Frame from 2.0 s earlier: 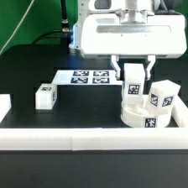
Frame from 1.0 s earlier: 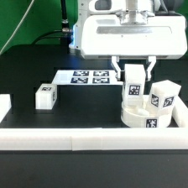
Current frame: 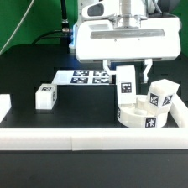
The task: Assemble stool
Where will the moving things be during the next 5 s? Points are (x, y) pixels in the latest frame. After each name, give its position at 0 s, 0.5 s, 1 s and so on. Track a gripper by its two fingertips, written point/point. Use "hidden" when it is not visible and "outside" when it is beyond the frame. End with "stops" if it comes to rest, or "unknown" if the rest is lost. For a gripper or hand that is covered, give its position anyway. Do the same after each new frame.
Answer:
round white stool seat: (142, 112) (142, 112) (142, 112) (142, 112) (142, 112) (142, 112) (142, 112) (144, 113) (149, 116) (152, 118) (153, 119)
white stool leg with tags: (126, 87) (126, 87) (126, 88) (126, 88) (126, 88) (126, 88) (126, 88) (127, 88) (133, 89) (138, 89) (144, 89)
white stool leg with tags: (161, 98) (161, 98) (161, 98) (161, 98) (161, 98) (161, 98) (161, 98) (161, 99) (160, 103) (154, 107) (146, 108)
gripper: (119, 83)/(136, 83) (113, 73)/(146, 72) (110, 65)/(144, 64) (111, 69)/(145, 67) (110, 71)/(144, 67) (108, 79)/(142, 76) (114, 78)/(136, 76) (116, 78)/(134, 77) (121, 77)/(135, 78) (129, 76)/(139, 79) (138, 75)/(141, 80)

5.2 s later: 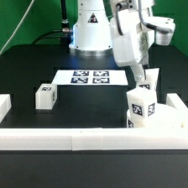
white stool leg with tags: (147, 89) (151, 89) (155, 88) stops
white stool leg with tags: (142, 108) (138, 107) (135, 105) stops
gripper: (142, 75)/(142, 80) (153, 74)/(144, 79) (157, 70)/(143, 80) (158, 59)/(151, 68) (153, 57)/(167, 62) (148, 59)/(173, 60) (144, 64)/(180, 58) (142, 68)/(176, 62) (140, 74)/(168, 66) (144, 81)/(168, 73) (145, 82)/(160, 77)

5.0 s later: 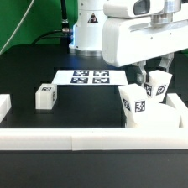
round white stool seat: (153, 119) (153, 119) (153, 118) (153, 118) (152, 117) (152, 115) (151, 114) (150, 114) stops
white stool leg with tags: (155, 89) (155, 90) (159, 91) (161, 91) (162, 91) (165, 90) (168, 90) (168, 90) (165, 90) stops
white stool leg with tags: (135, 105) (134, 104) (133, 99) (133, 95) (135, 93) (139, 90) (142, 88) (144, 87) (142, 88) stops
gripper: (145, 82)/(160, 77) (145, 81)/(161, 78) (152, 80)/(170, 79) (155, 79)/(171, 80) (162, 79)/(170, 82) (180, 81)/(180, 85) (181, 80)/(176, 85) (181, 80)/(174, 85) (182, 72)/(174, 78) (184, 63)/(178, 69) (172, 63)/outside

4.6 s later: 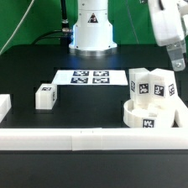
white stool leg with tags: (164, 89) (164, 89) (164, 89) (164, 89) (164, 89) (164, 89) (164, 89) (164, 90) (164, 90) (167, 90) (169, 91)
gripper: (182, 64)/(180, 69) (170, 64)/outside (164, 66)/outside (161, 69)/outside (161, 73)/outside (159, 77)/(183, 70) (155, 84)/(176, 76) (158, 83)/(171, 78) (159, 82)/(171, 79) (159, 82)/(177, 81) (161, 81)/(179, 82)

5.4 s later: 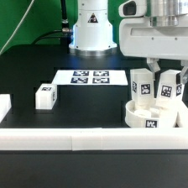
white stool leg with tags: (170, 91) (173, 92) stops
gripper: (162, 81)/(178, 83) (166, 81)/(175, 84) (170, 80)/(173, 85) (176, 81)/(170, 85) (178, 79)/(168, 86) (178, 63)/(171, 68) (175, 63)/outside (170, 66)/outside (163, 69)/outside (163, 72)/outside (161, 81)/(186, 75)

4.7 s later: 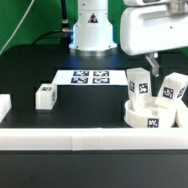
white stool leg with tags: (173, 92) (173, 92) (173, 92) (171, 93) (171, 93) (169, 93) (168, 93) (166, 93) (166, 93) (165, 93) (164, 92)
gripper: (162, 76)/outside (161, 83)/(184, 76) (161, 86)/(181, 78) (166, 84)/(176, 80) (163, 83)/(178, 81) (161, 83)/(180, 83) (163, 81)/(179, 84) (164, 81)/(177, 85) (166, 81)/(171, 86) (172, 81)/(168, 86) (172, 80)/(167, 85)

